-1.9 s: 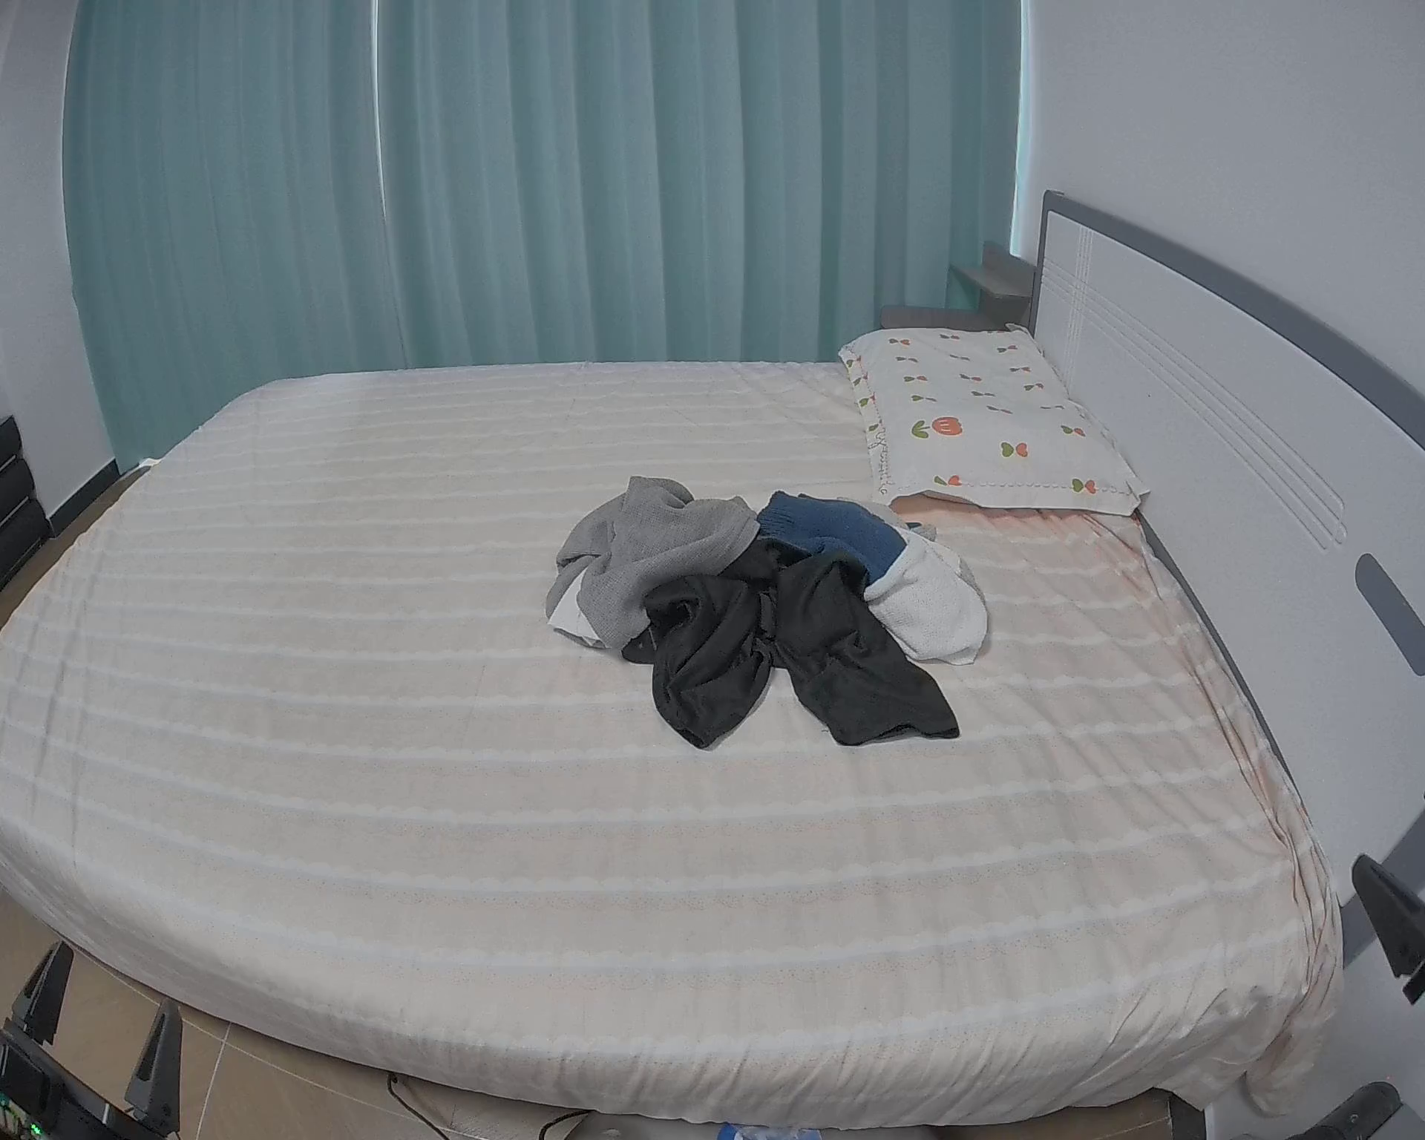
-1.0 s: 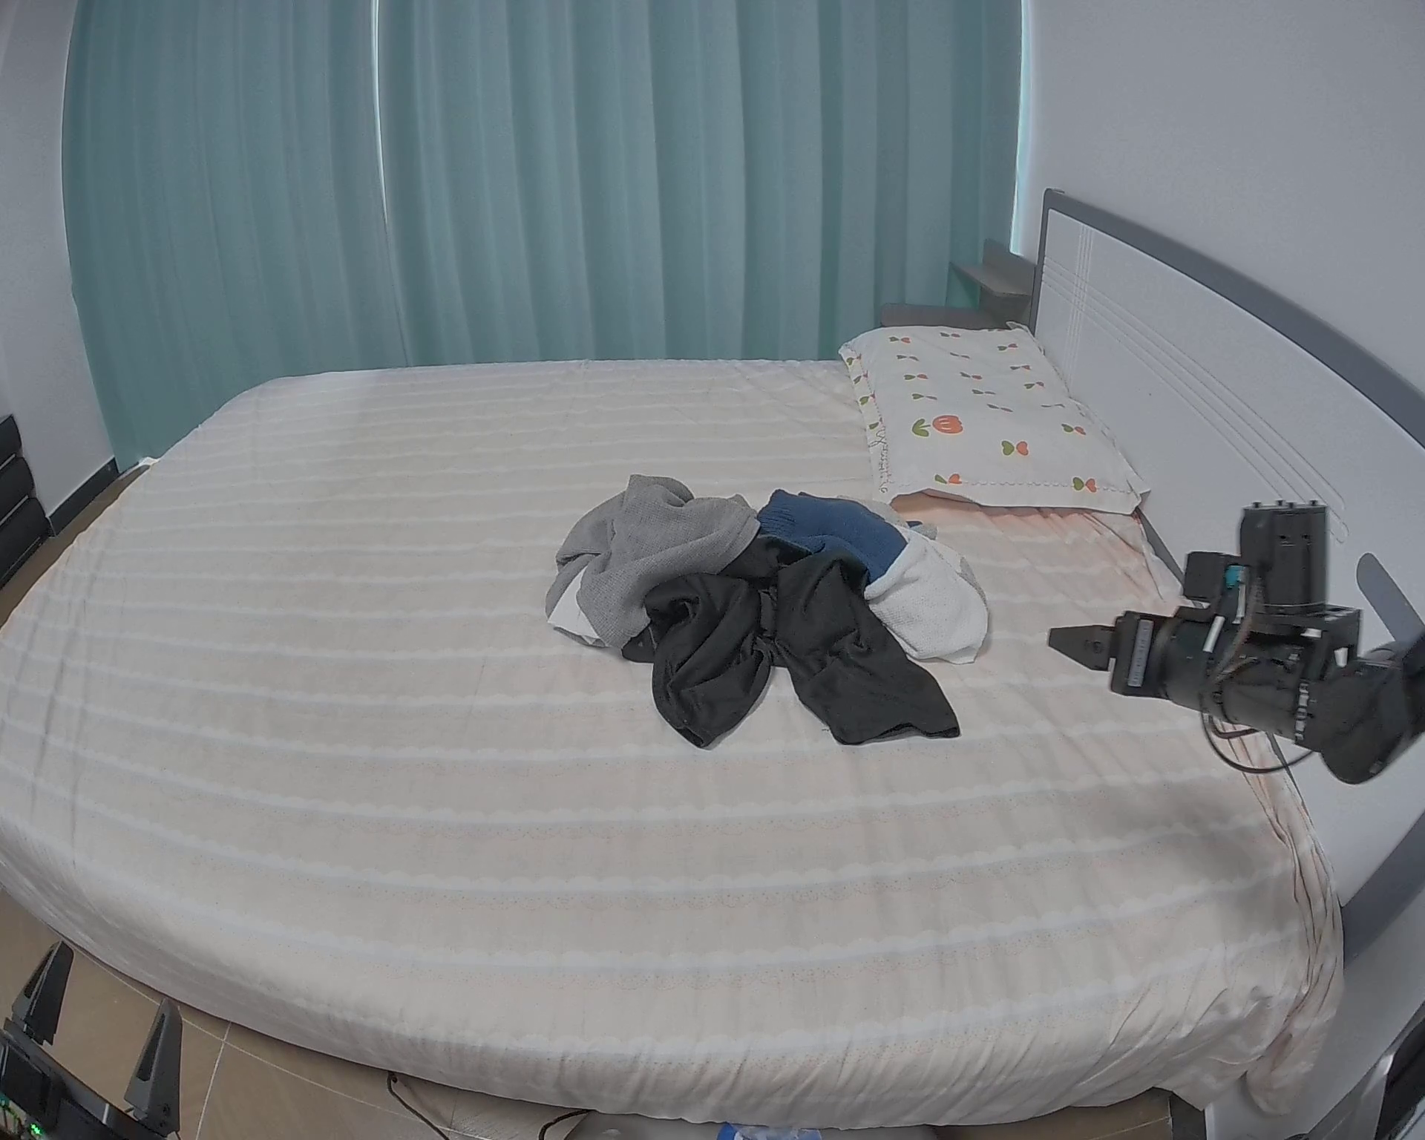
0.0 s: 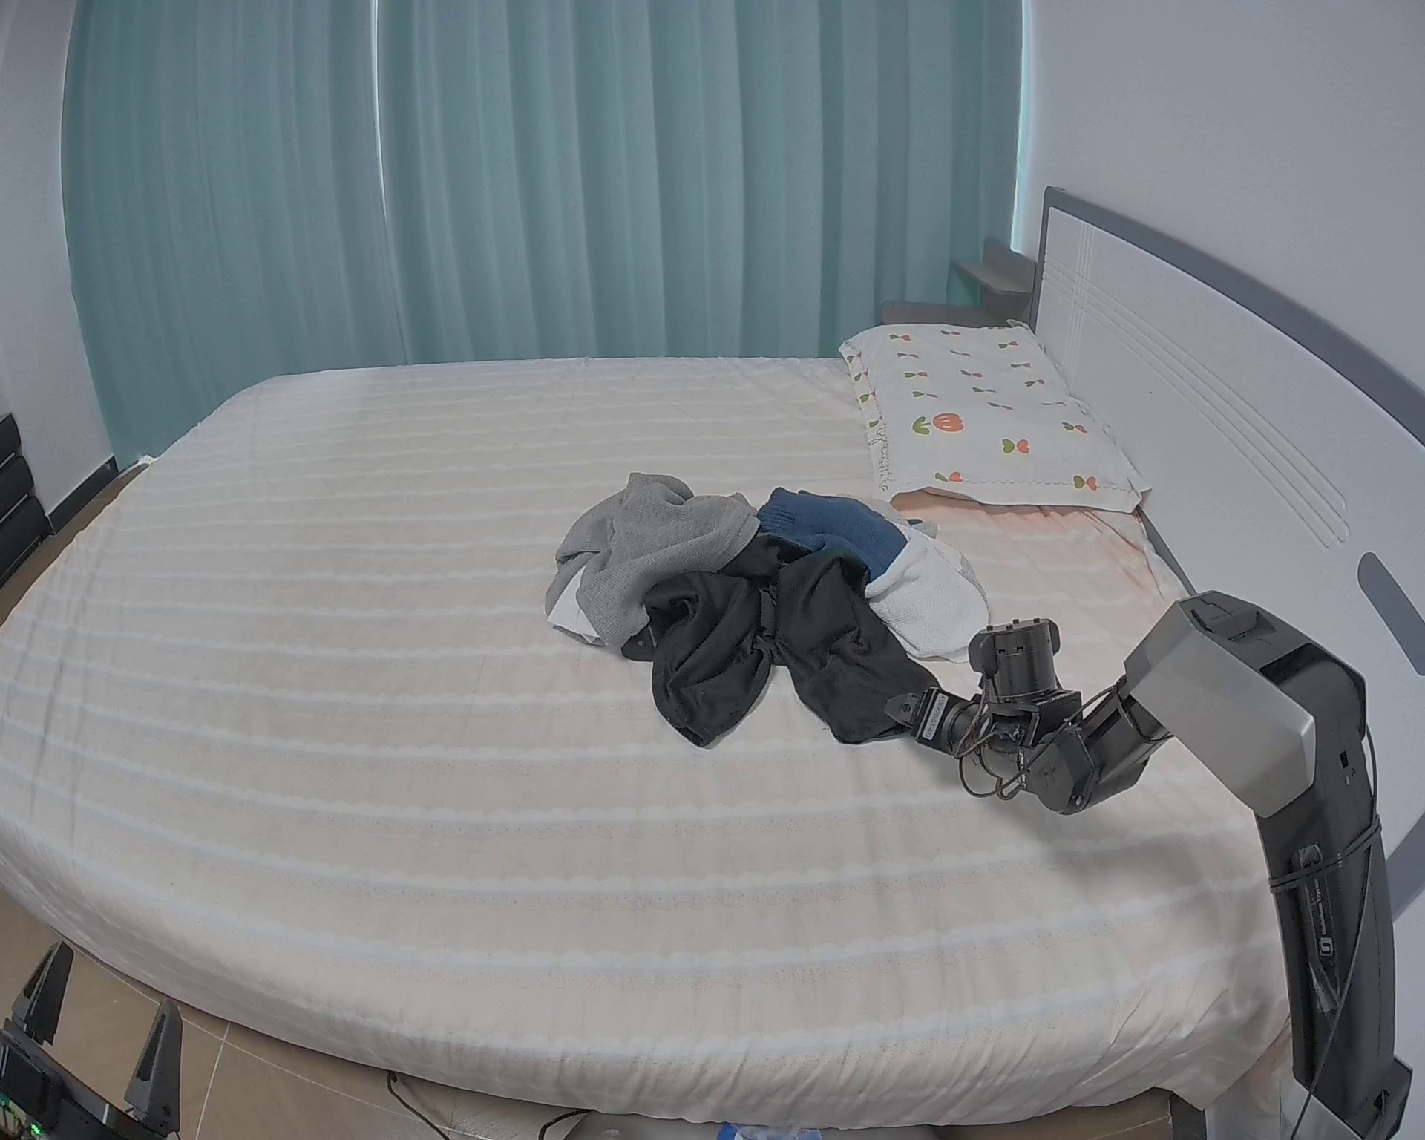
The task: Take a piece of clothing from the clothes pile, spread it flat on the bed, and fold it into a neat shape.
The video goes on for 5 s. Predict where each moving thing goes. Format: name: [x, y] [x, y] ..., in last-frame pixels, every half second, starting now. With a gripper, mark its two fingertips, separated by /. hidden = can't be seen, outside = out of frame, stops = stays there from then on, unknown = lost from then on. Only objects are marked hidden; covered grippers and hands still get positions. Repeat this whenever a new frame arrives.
black T-shirt: [790, 644] [789, 644] [785, 644] [779, 652] [797, 686] [851, 741] [859, 737] stops
robot's left gripper: [71, 948]/[172, 1005] [71, 948]/[172, 1005] [71, 948]/[172, 1005] [71, 948]/[172, 1005] [71, 948]/[172, 1005] [71, 948]/[172, 1005] [71, 948]/[172, 1006] [47, 924]/[144, 985] [14, 793]/[104, 859] [253, 809]/[361, 874] [480, 787]/[591, 818]
robot's right gripper: [895, 696]/[970, 727] [894, 683]/[966, 716] [912, 708]/[916, 710] [889, 730]/[894, 732] [929, 711]/[933, 713] [1053, 729]/[1054, 731] [1081, 704]/[1082, 707] [1087, 698]/[1087, 700] [1091, 691]/[1092, 693] stops

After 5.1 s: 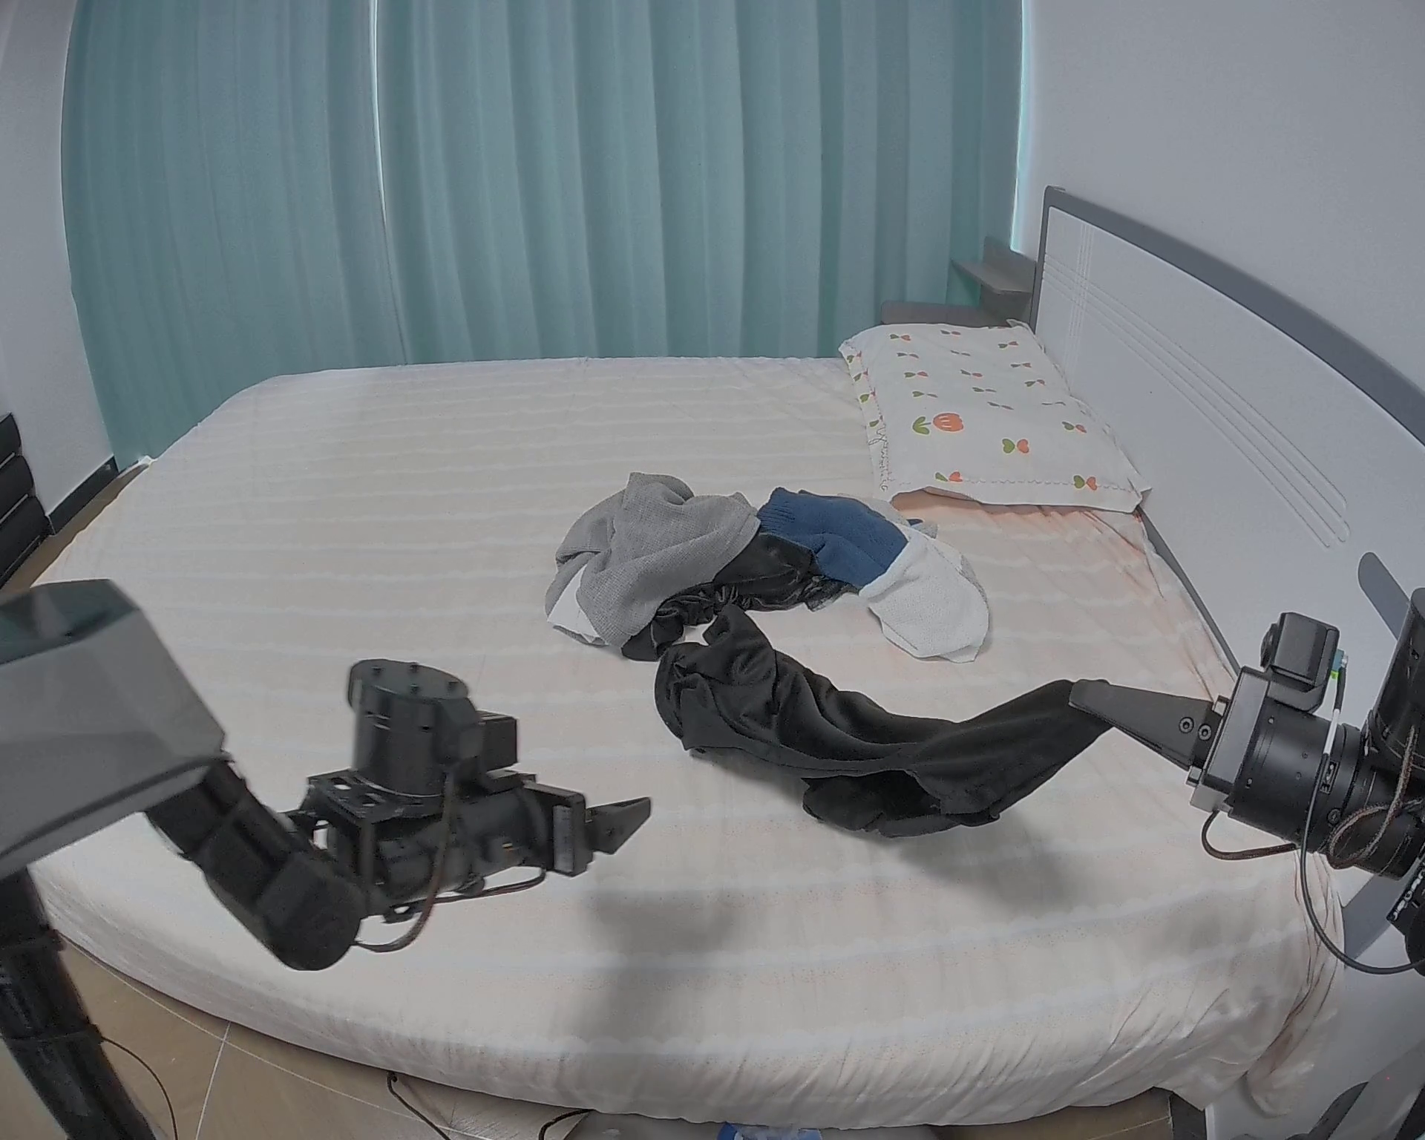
black T-shirt: [862, 733] [866, 727] [871, 721] [874, 718] [868, 721] [850, 727] [814, 765] [778, 803] [766, 806] [761, 800] [760, 795]
robot's left gripper: [530, 783]/[640, 806] [677, 770]/[781, 787] [666, 748]/[766, 760] [676, 731]/[754, 737] [670, 733]/[676, 732] [573, 673]/[579, 670] [512, 771]/[518, 768] [474, 830]/[479, 827] [465, 839]/[470, 837] [470, 837]/[474, 834] [468, 829]/[472, 825]
robot's right gripper: [1084, 676]/[1085, 679] [1067, 640]/[1069, 644] [1088, 595]/[1090, 599] [1097, 585]/[1098, 589] [1092, 601]/[1094, 605] [1145, 532]/[1146, 537] [1117, 612]/[1119, 617] [1077, 663]/[1079, 667] [1062, 679]/[1065, 683] [1057, 686]/[1060, 689] [1061, 672]/[1063, 676]

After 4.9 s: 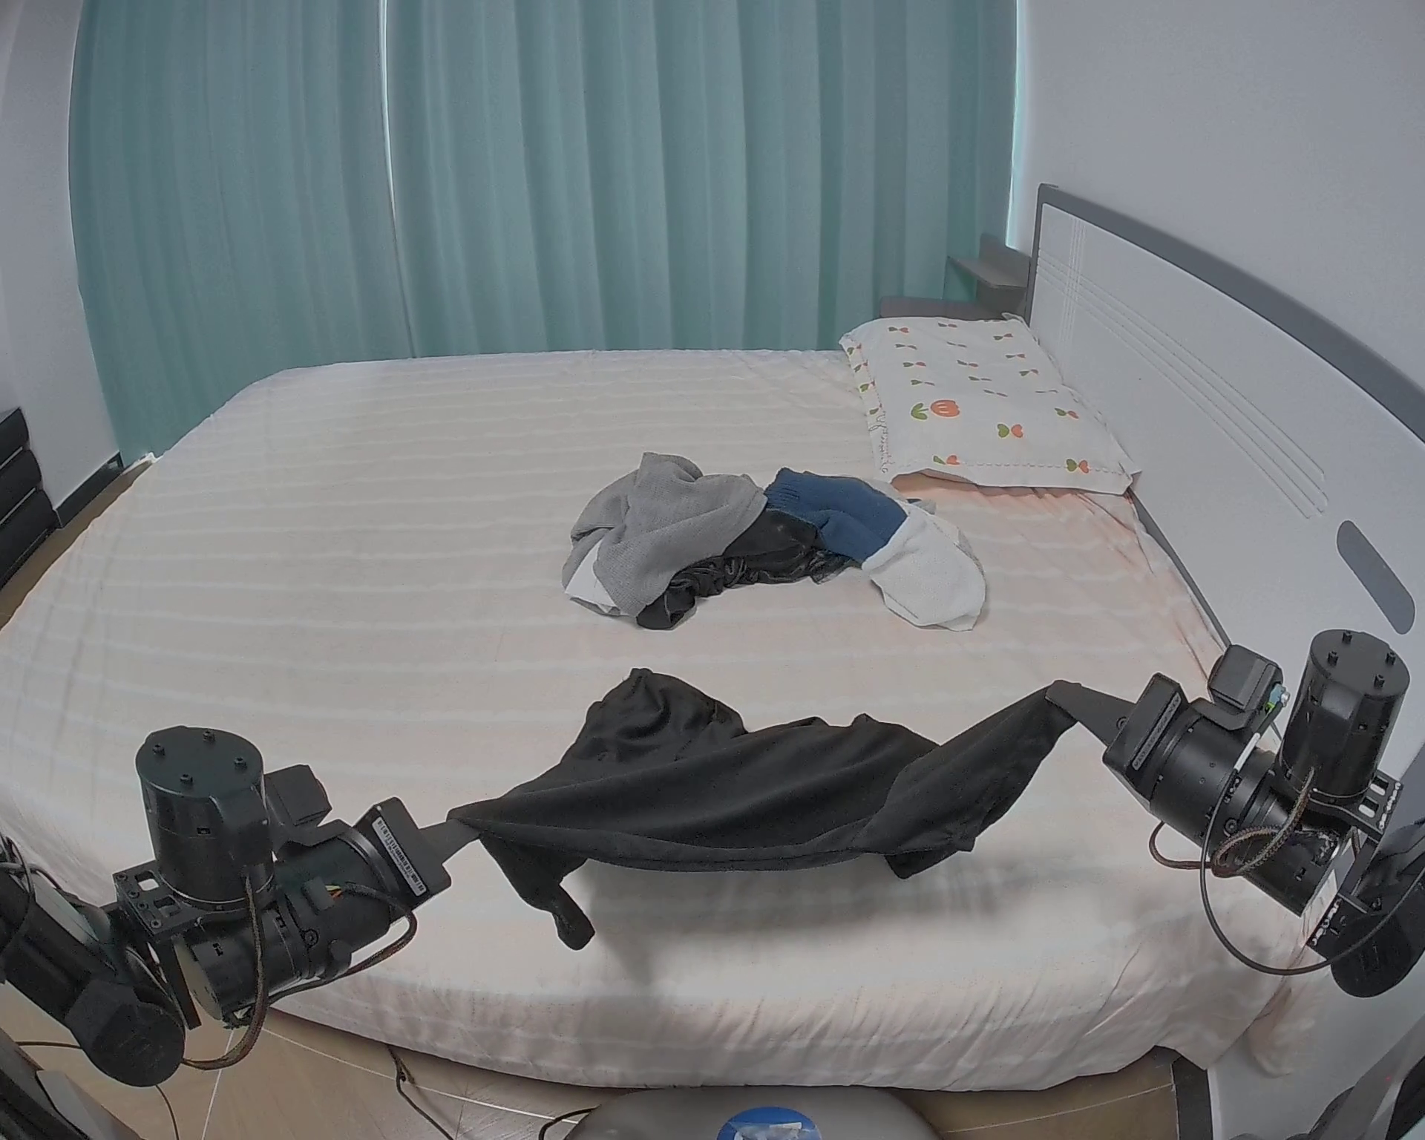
black T-shirt: [757, 795] [773, 796] [789, 797] [795, 799] [797, 802] [798, 802] [802, 798] [805, 793] [818, 693] [832, 568] [822, 602]
robot's left gripper: [469, 832]/[474, 828] [453, 807]/[457, 803] [446, 796]/[450, 792] [444, 795]/[448, 791] [444, 794]/[448, 791] [444, 794]/[448, 790] [445, 798]/[449, 795] [451, 804]/[455, 800] [421, 748]/[425, 744] [392, 503]/[396, 496] [455, 468]/[459, 462]
robot's right gripper: [1061, 677]/[1064, 681] [1071, 635]/[1074, 639] [1085, 600]/[1086, 605] [1084, 595]/[1086, 599] [1079, 599]/[1081, 603] [1077, 603]/[1078, 607] [1067, 612]/[1069, 616] [1083, 611]/[1085, 615] [1197, 501]/[1199, 506] [1314, 156]/[1315, 163] [1202, 244]/[1205, 249]

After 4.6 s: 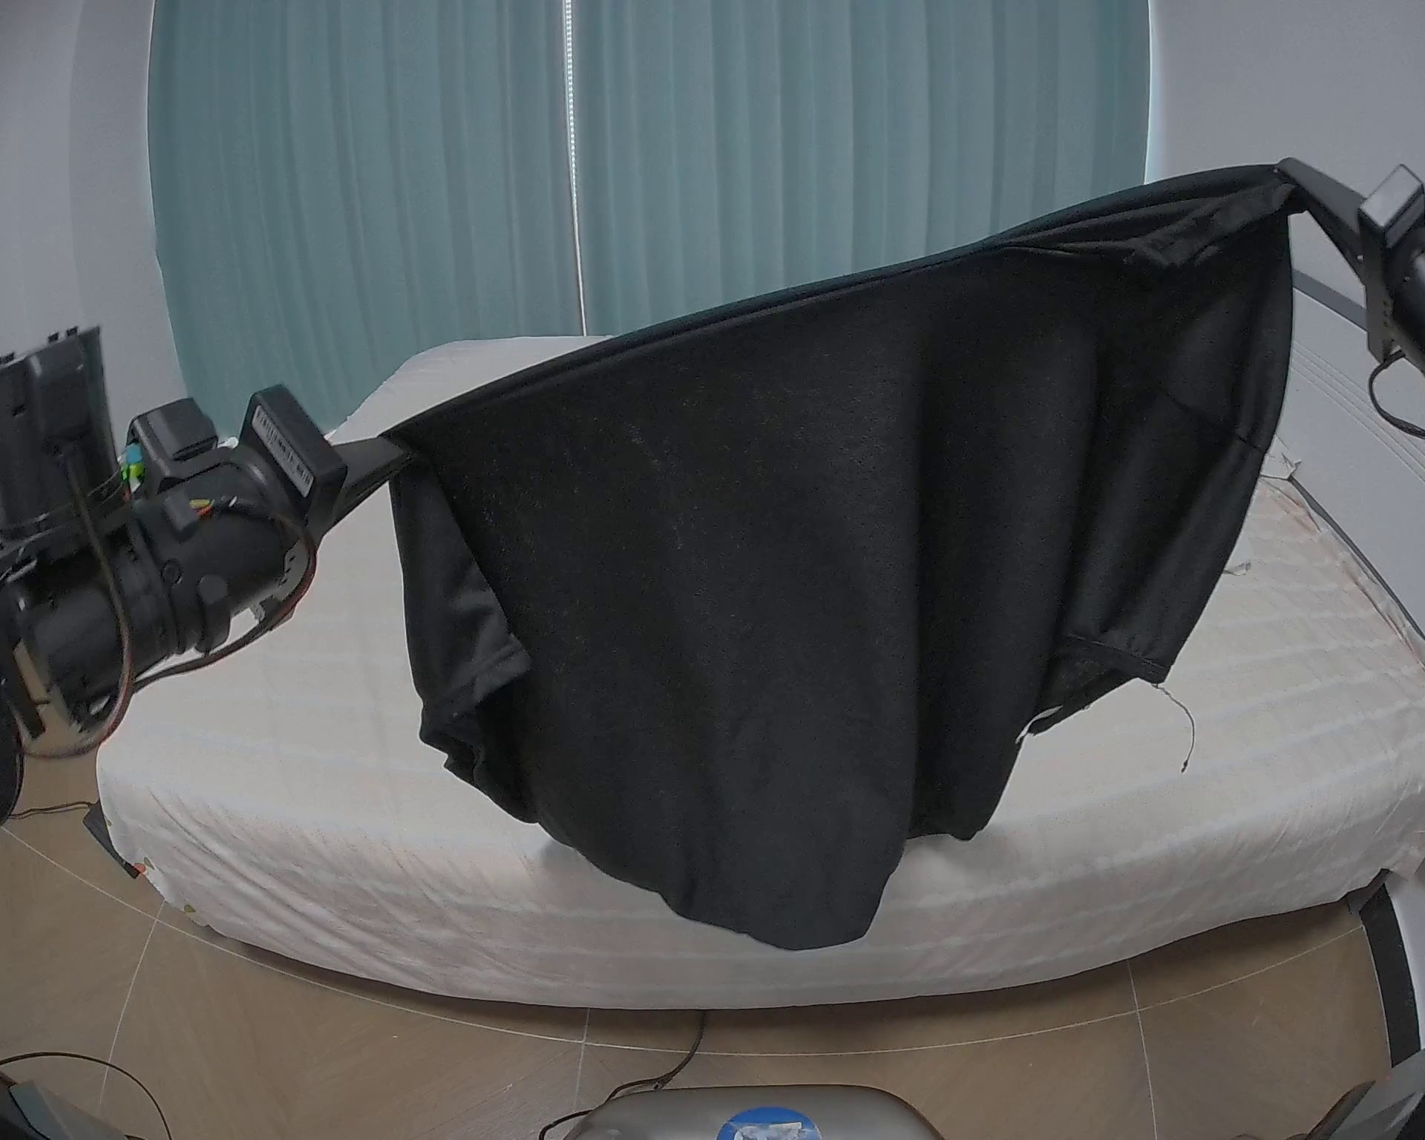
black T-shirt: [835, 543] [818, 617] [802, 690] [799, 757] [775, 828] [767, 865] [764, 880] [765, 874] [768, 848] [767, 837] [767, 833]
robot's left gripper: [395, 460]/[398, 453] [468, 474]/[472, 468] [514, 506]/[518, 501] [553, 547]/[557, 542] [576, 640]/[599, 613] [547, 733]/[613, 663] [512, 808]/[583, 739] [496, 872]/[560, 810] [500, 915]/[566, 856] stops
robot's right gripper: [1293, 162]/[1295, 170] [1185, 259]/[1188, 265] [1135, 300]/[1138, 305] [1093, 364]/[1097, 368] [1035, 491]/[1039, 495] [986, 580]/[1051, 629] [1006, 714]/[1075, 757] [1002, 854]/[1065, 893] [978, 933]/[1046, 966] [987, 888]/[1036, 924] [1018, 904]/[1022, 906]

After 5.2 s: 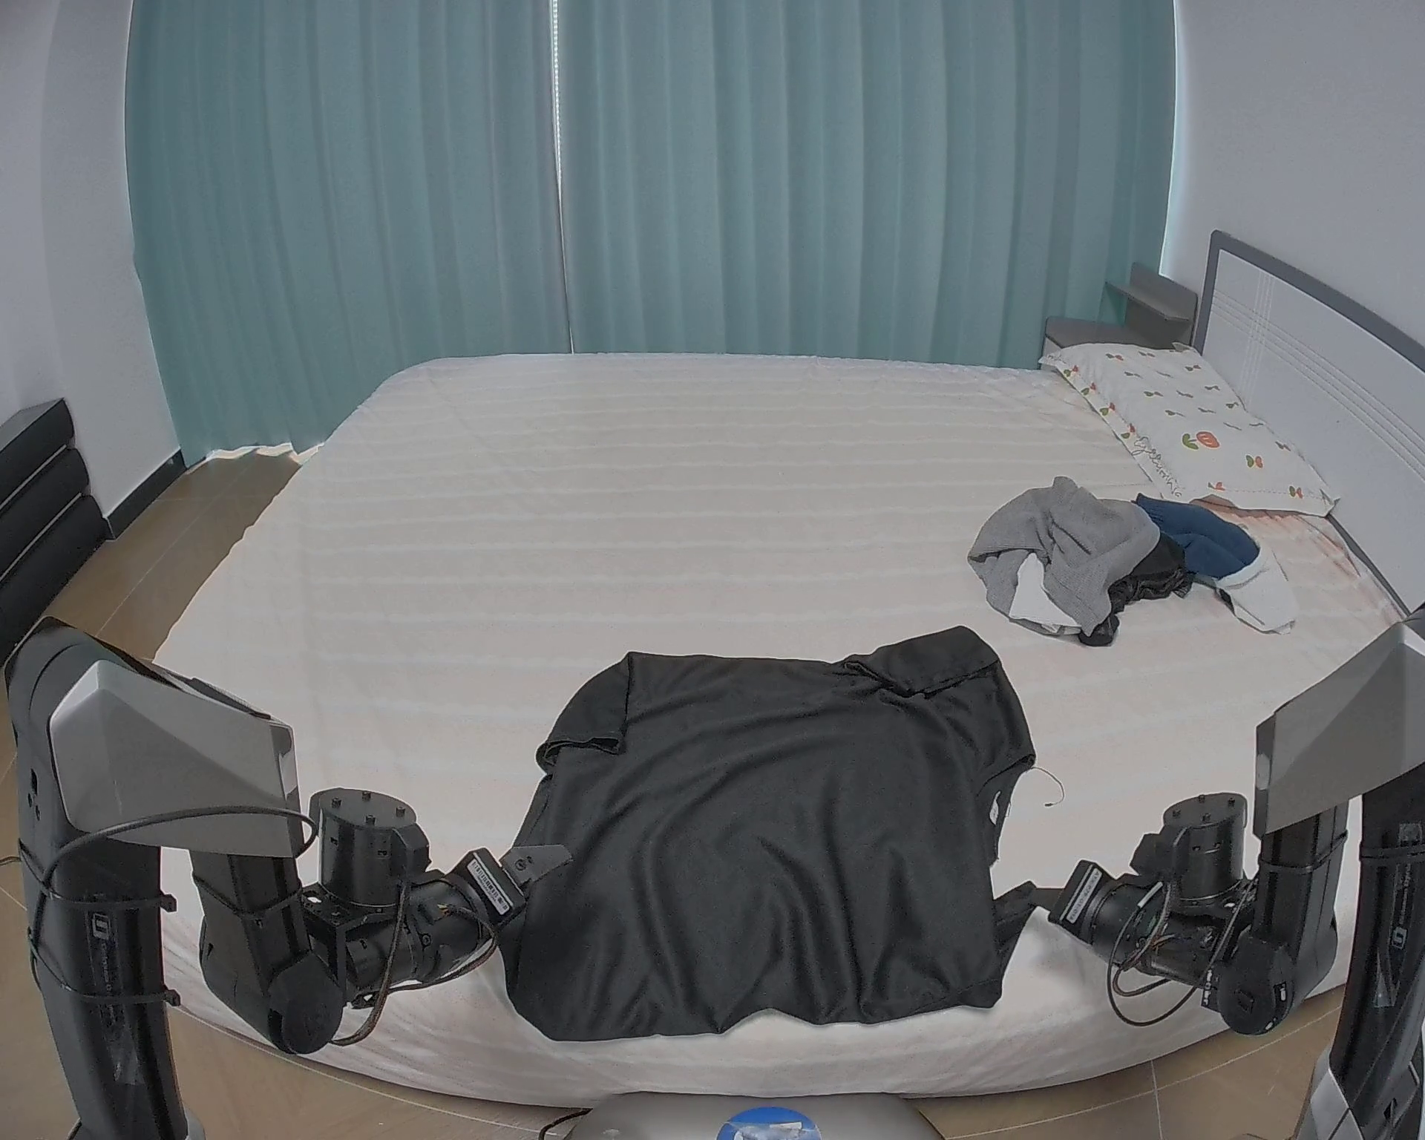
black T-shirt: [768, 833] [776, 835] [784, 837] [790, 841] [795, 844] [790, 845] [774, 855] [756, 868] [755, 868] [756, 874] [759, 898]
robot's left gripper: [499, 915]/[564, 856] [494, 923]/[557, 863] [476, 961]/[546, 908] [474, 979]/[550, 933] [483, 954]/[563, 913] [502, 938]/[564, 919] [455, 986]/[460, 986] [399, 998]/[471, 994] [412, 890]/[494, 853] [449, 862]/[523, 814] [509, 853]/[590, 808]
robot's right gripper: [1039, 885]/[1042, 888] [1114, 874]/[1118, 876] [1176, 959]/[1180, 959] [1186, 999]/[1190, 999] [1133, 911]/[1206, 935] [1088, 881]/[1159, 920] [1088, 885]/[1156, 924] [1083, 906]/[1152, 942] [1070, 889]/[1132, 939] [1058, 864]/[1110, 925] [1046, 871]/[1096, 931]

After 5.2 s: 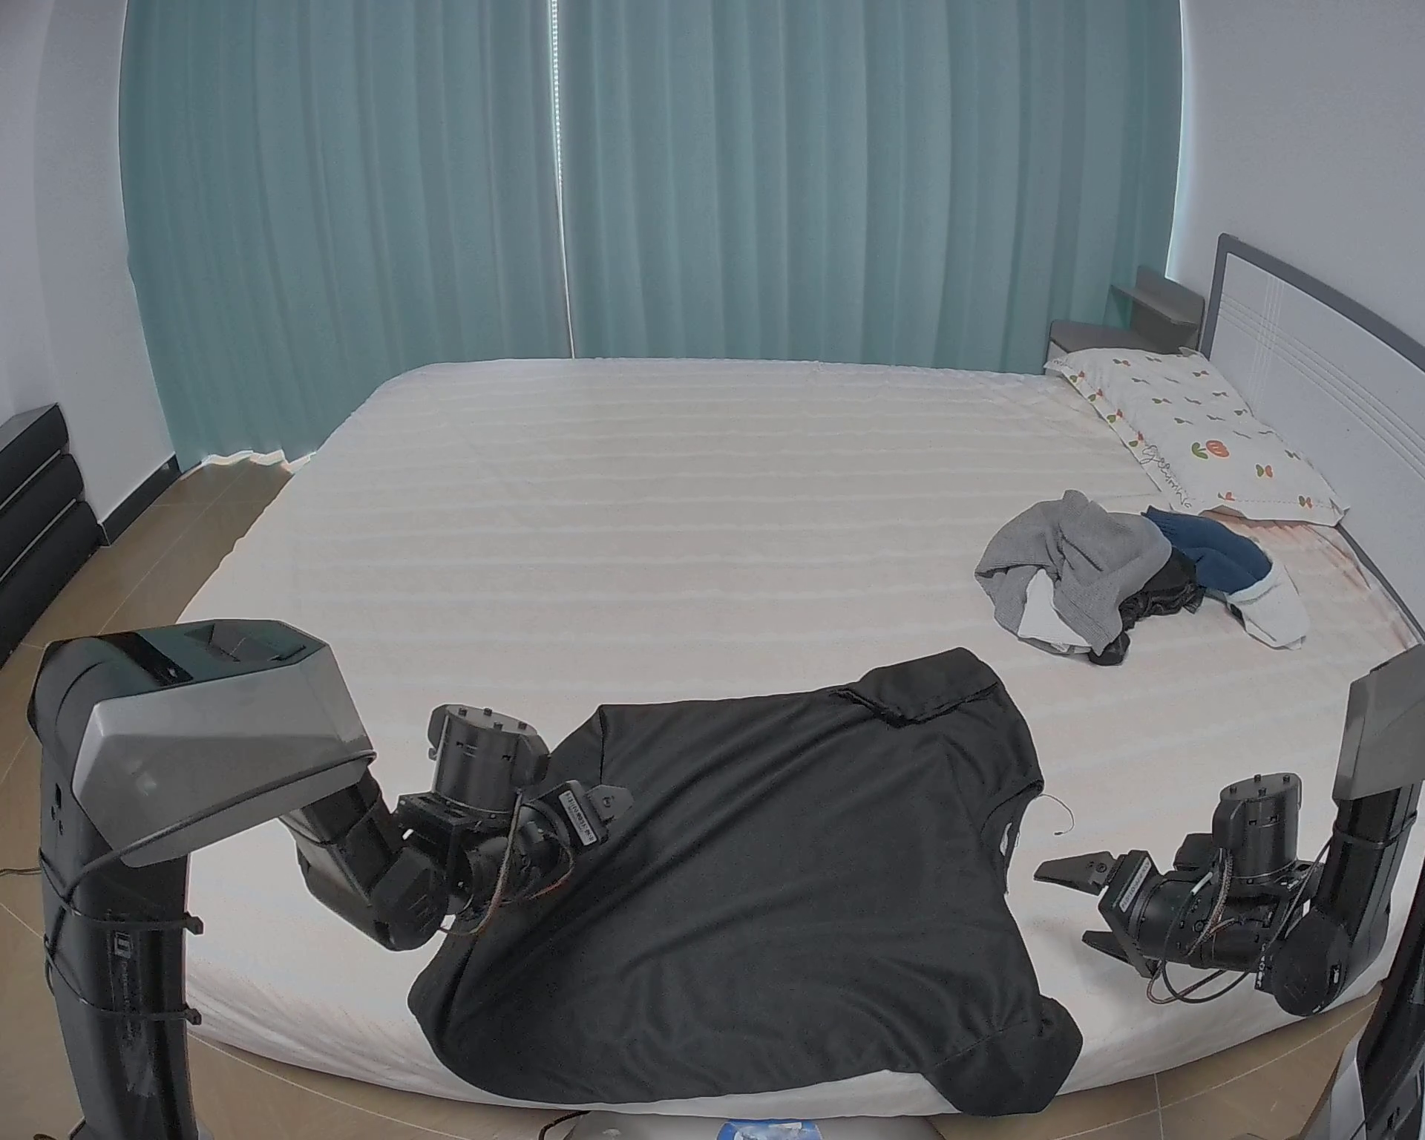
robot's left gripper: [539, 846]/[623, 801] [564, 834]/[645, 794] [561, 729]/[565, 727] [486, 650]/[489, 647] [457, 686]/[471, 666] [427, 737]/[468, 660] [448, 786]/[489, 706] [461, 807]/[502, 727] stops
robot's right gripper: [1043, 863]/[1088, 927] [1037, 885]/[1080, 946] [1034, 892]/[1079, 952] [1030, 896]/[1075, 956] [1030, 896]/[1076, 956] [1045, 810]/[1088, 874] [1002, 701]/[1057, 766] [942, 626]/[997, 693] [919, 624]/[972, 691] [900, 641]/[953, 706] [932, 671]/[937, 677]

